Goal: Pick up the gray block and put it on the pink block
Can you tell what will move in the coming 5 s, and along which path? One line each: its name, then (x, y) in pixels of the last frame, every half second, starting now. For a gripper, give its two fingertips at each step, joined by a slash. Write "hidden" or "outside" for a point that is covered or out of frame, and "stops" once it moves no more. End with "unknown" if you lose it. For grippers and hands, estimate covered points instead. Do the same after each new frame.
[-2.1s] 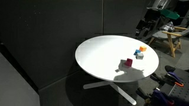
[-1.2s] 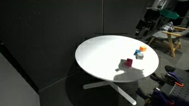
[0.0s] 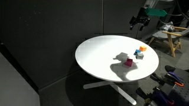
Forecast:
gripper: (140, 31)/(131, 30) (140, 33)/(131, 33) (140, 36)/(131, 36) (140, 36)/(131, 36) (141, 38)/(132, 38) (143, 40)/(134, 40) (142, 45)/(133, 45) (142, 49)/(133, 49) (143, 51)/(134, 51) stops

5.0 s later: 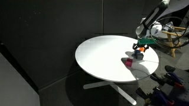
gray block: (140, 56) (140, 56) (140, 56) (140, 56) (140, 56) (141, 56) (141, 53) (141, 51) (137, 48) (134, 49) (134, 51)
gripper: (144, 52)/(135, 52) (145, 52)/(136, 53) (145, 53)/(137, 54) (146, 54)/(137, 54) (146, 54)/(138, 55) (144, 55)/(139, 56) (144, 54)/(139, 55) (144, 50)/(139, 51) (140, 47)/(136, 48) (136, 47)/(133, 49) (136, 49)/(133, 52)

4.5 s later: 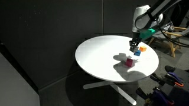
gray block: (134, 49) (134, 50) (134, 52) (134, 52) (132, 51) (133, 52) (133, 53) (132, 54) (132, 55) (132, 56) (132, 57)
gripper: (137, 47)/(133, 49) (136, 49)/(133, 51) (137, 49)/(134, 52) (136, 49)/(134, 52) (135, 48)/(133, 51) (135, 50)/(133, 53) (134, 50)/(133, 53) (134, 51)/(133, 54) (133, 52)/(133, 56) (133, 53)/(132, 57) (133, 54)/(133, 57)

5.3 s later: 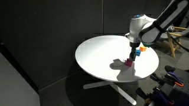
gripper: (134, 54)/(133, 58) (134, 54)/(133, 58) (133, 54)/(132, 58) (133, 55)/(132, 58) (133, 55)/(132, 59) (133, 53)/(131, 59) (135, 52)/(133, 58) (140, 50)/(136, 55) (146, 46)/(140, 50) (152, 42)/(146, 45) (156, 36)/(150, 39)

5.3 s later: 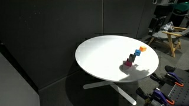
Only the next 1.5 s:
gripper: (157, 33)/(150, 36) (158, 29)/(153, 31) (163, 27)/(158, 30) (163, 27)/(159, 30)

